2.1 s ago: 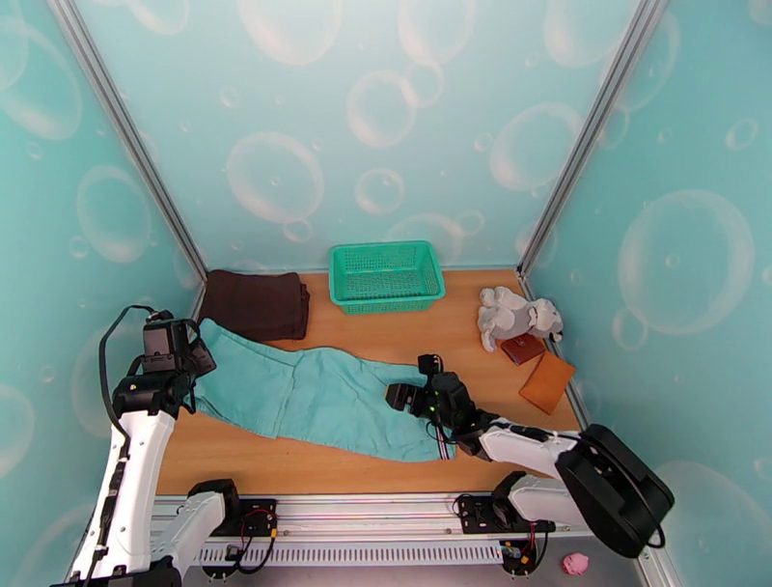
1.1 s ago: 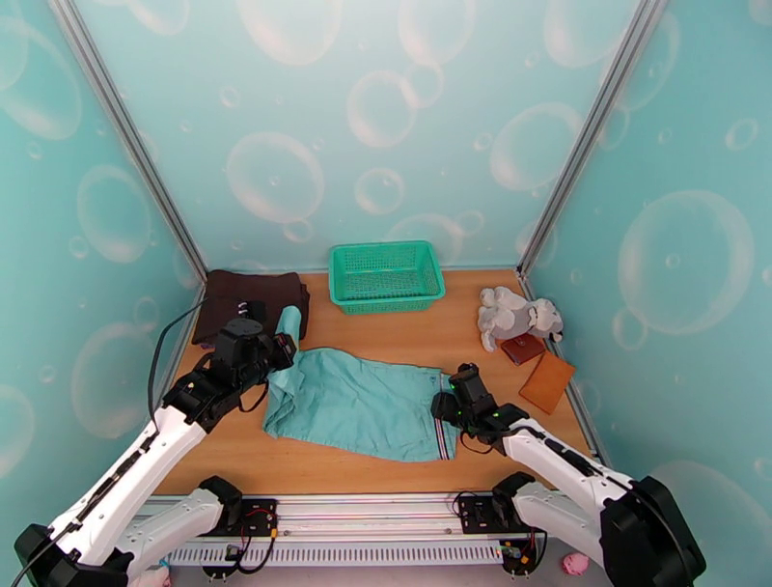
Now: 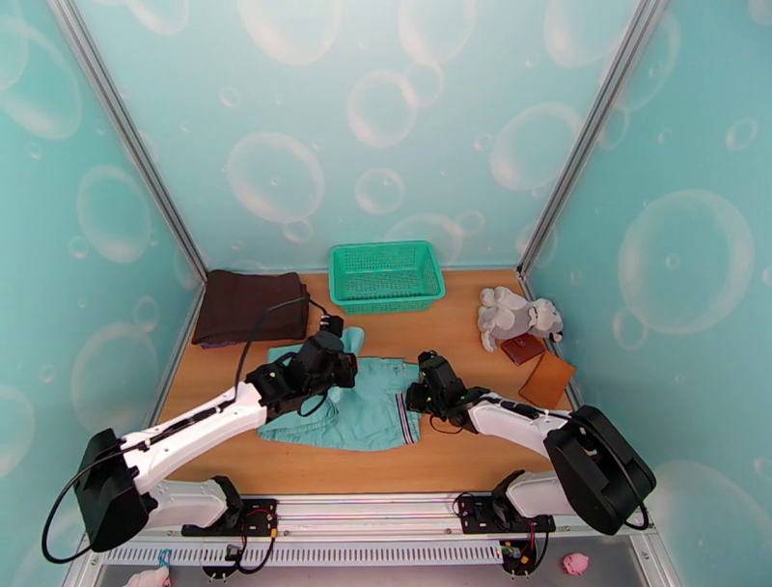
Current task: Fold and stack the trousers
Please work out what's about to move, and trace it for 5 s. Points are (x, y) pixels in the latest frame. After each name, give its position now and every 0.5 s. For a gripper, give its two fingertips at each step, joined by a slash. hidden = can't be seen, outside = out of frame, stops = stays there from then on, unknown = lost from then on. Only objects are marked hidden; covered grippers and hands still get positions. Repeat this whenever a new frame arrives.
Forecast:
left gripper: (351, 372)/(351, 378) (402, 388)/(402, 394) (407, 376)/(398, 399) (356, 377)/(341, 402) (324, 379)/(305, 403) (319, 380)/(302, 402) (323, 383)/(305, 405) (313, 400)/(294, 421) (311, 383)/(292, 403) (313, 357)/(294, 376) (310, 364)/(292, 383)
right gripper: (409, 403)/(410, 399) (408, 402)/(409, 397) (414, 395)/(415, 390) (406, 391)/(407, 386) (405, 388)/(406, 383) (412, 387)/(413, 382) (394, 381)/(395, 371) (401, 423)/(401, 409) (404, 408)/(404, 395) (403, 377)/(403, 366) (402, 382)/(402, 371)

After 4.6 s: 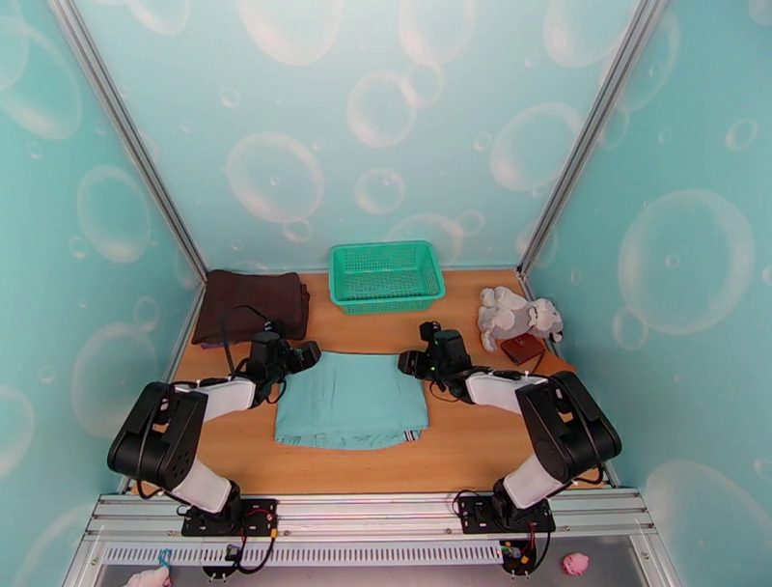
teal trousers: (351, 400) (351, 399) (351, 399) (351, 397) (337, 383) (280, 324) (250, 285) (257, 295) stops
left gripper: (314, 351)/(294, 371) (309, 367)/(291, 386) (305, 382)/(288, 400) (309, 386)/(306, 391) (303, 359)/(300, 364) (242, 306)/(240, 310) (211, 267)/(209, 272) (218, 280)/(216, 285) (222, 277)/(204, 293) (230, 332)/(205, 348) (233, 347)/(195, 354)
right gripper: (403, 371)/(403, 360) (401, 385)/(401, 374) (400, 398)/(400, 387) (399, 396)/(399, 391) (378, 382)/(378, 377) (321, 318)/(321, 313) (294, 283)/(294, 278) (298, 284)/(298, 279) (304, 277)/(304, 267) (311, 268)/(332, 255) (448, 292)/(486, 291)

